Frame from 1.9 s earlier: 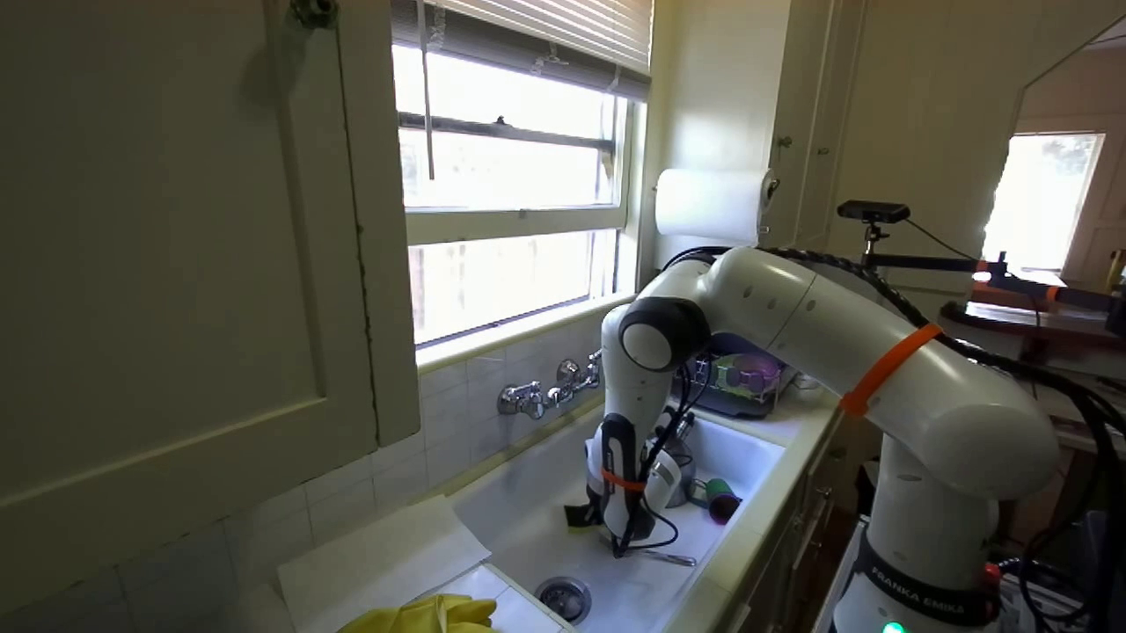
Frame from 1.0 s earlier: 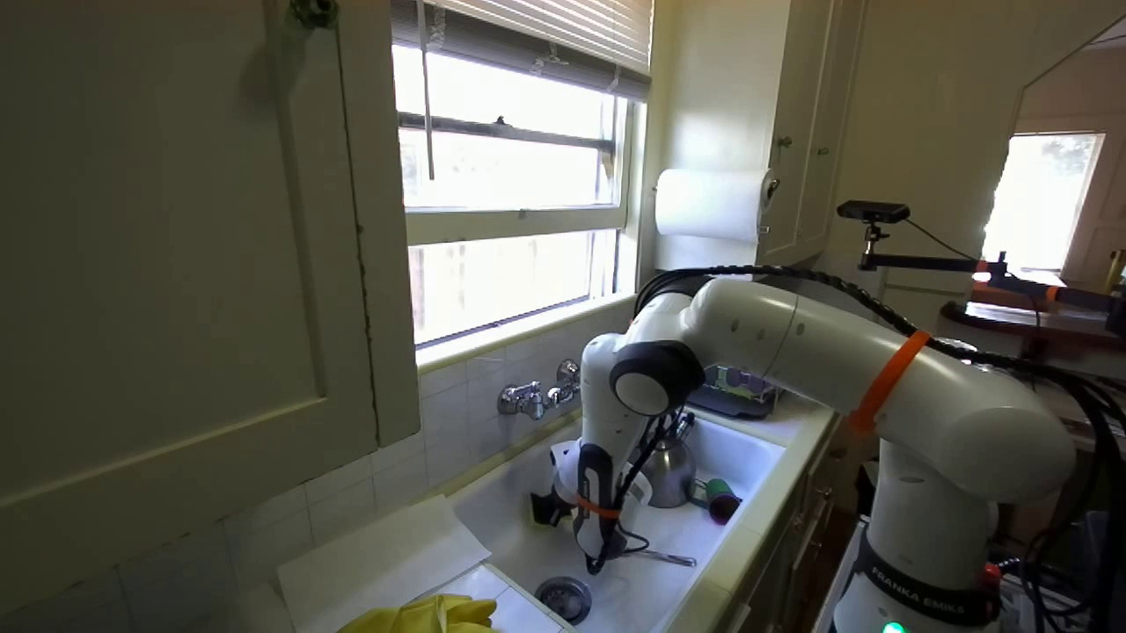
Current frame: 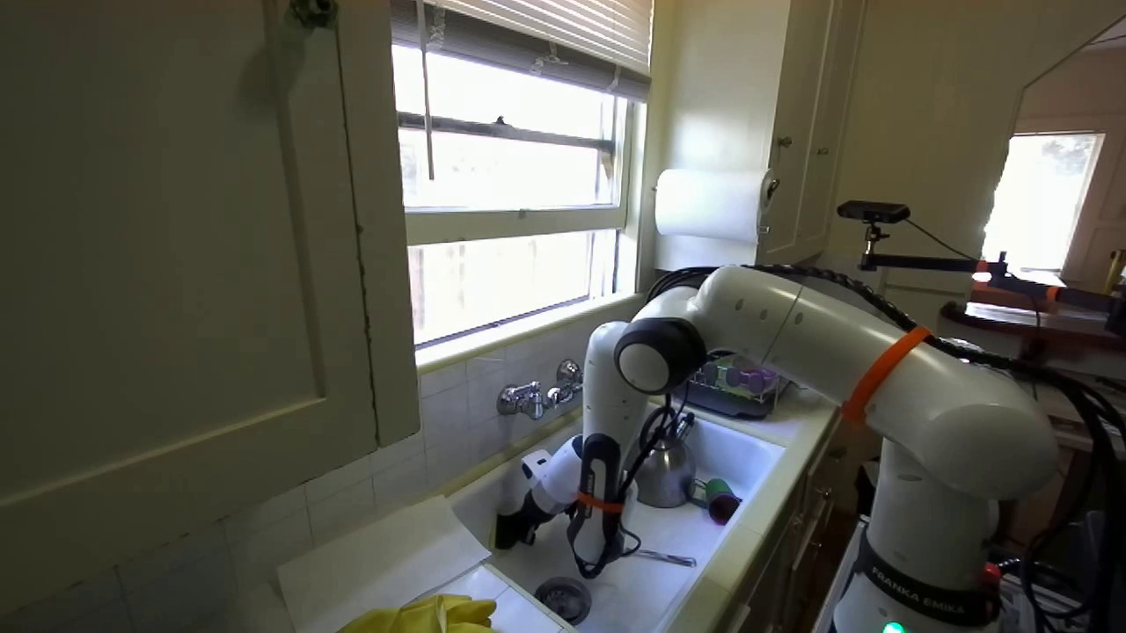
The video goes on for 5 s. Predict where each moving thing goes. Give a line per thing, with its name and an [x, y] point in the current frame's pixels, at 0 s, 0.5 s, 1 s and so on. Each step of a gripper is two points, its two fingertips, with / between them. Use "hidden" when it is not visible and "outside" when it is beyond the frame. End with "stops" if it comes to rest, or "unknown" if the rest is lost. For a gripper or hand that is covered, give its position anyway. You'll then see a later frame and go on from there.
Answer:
yellow and dark green sponge: [505, 531] [495, 544] [493, 545] [494, 540] [494, 540] [494, 540] [494, 540] [494, 540] [504, 536] [523, 530] [549, 522]
gripper: [515, 531]/[515, 532] [490, 558]/[490, 558] [498, 562]/[498, 562] [521, 541]/[521, 541] [524, 542]/[524, 543] [519, 537]/[519, 537] [507, 529]/[507, 530] [500, 528]/[500, 528] [502, 529]/[502, 530] [526, 525]/[526, 525] [551, 517]/[551, 518]

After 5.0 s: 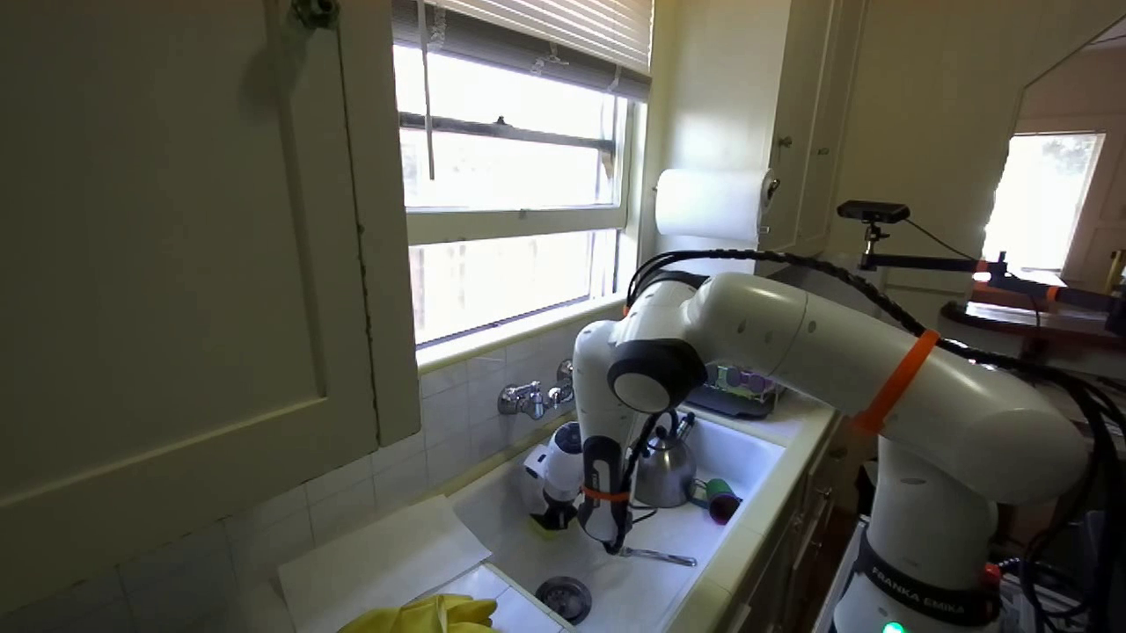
yellow and dark green sponge: [549, 522] [562, 521] [576, 521] [588, 523] [603, 527] [615, 530] [621, 531] stops
gripper: [551, 517]/[551, 518] [566, 513]/[566, 513] [578, 514]/[578, 514] [590, 517]/[590, 517] [607, 519]/[608, 519] [623, 514]/[623, 524] [635, 496]/[631, 526] [639, 481]/[628, 513] [638, 466]/[624, 495] [627, 459]/[610, 484] [635, 455]/[616, 478]

